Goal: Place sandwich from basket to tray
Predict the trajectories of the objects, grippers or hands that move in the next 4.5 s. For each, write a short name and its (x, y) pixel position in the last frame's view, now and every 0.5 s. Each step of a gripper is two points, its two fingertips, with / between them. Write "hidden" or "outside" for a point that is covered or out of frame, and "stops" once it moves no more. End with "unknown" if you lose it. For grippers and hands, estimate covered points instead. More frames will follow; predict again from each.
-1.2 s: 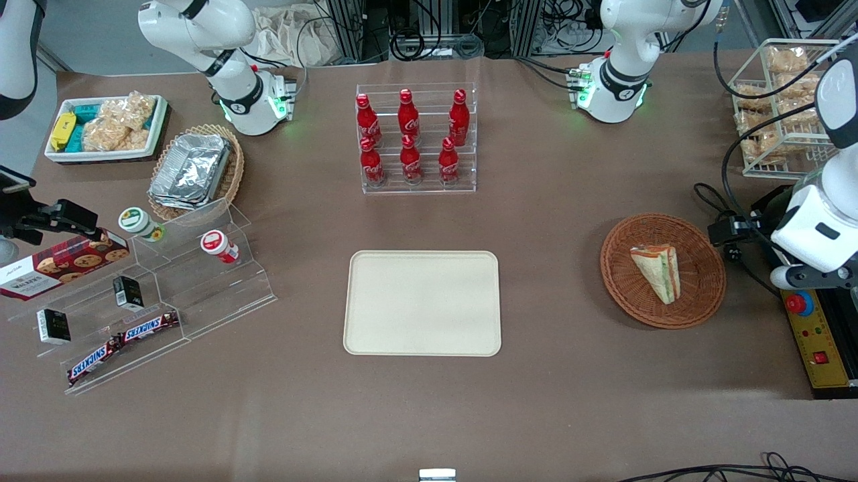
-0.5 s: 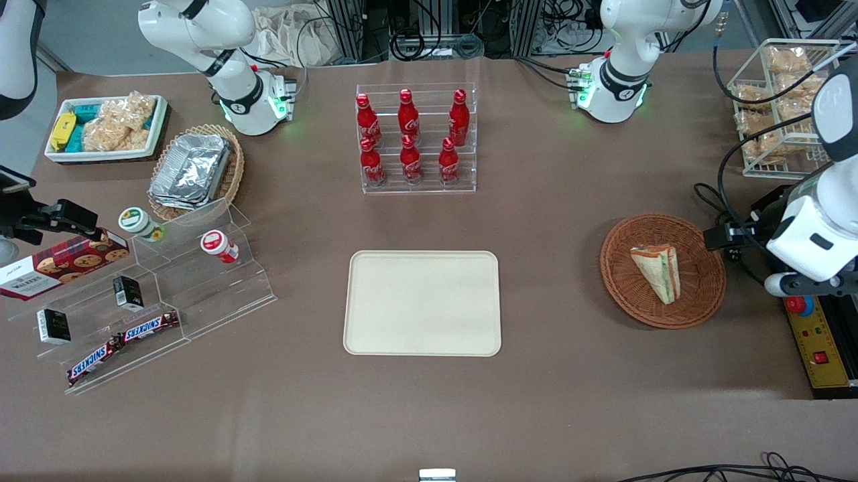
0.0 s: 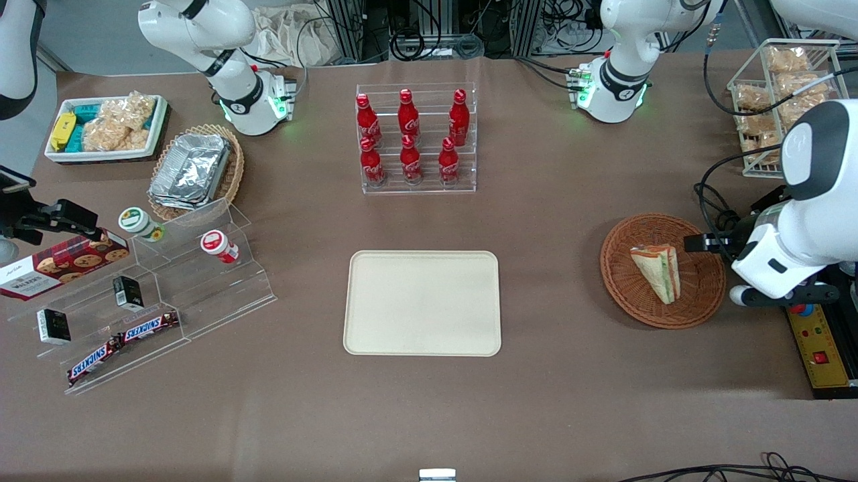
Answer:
wrapped triangular sandwich: (658, 270) (658, 270) (658, 270) (657, 270) (656, 270) (594, 282) (529, 294) (483, 306) (478, 308) (476, 307)
right gripper: (685, 240)/(686, 249) (667, 257)/(667, 266) (652, 264)/(660, 272) (650, 264)/(662, 270) (649, 264)/(665, 268) (586, 278)/(603, 281) (520, 293)/(538, 295) (473, 306)/(492, 307) (467, 307)/(489, 308) (520, 288)/(532, 295)

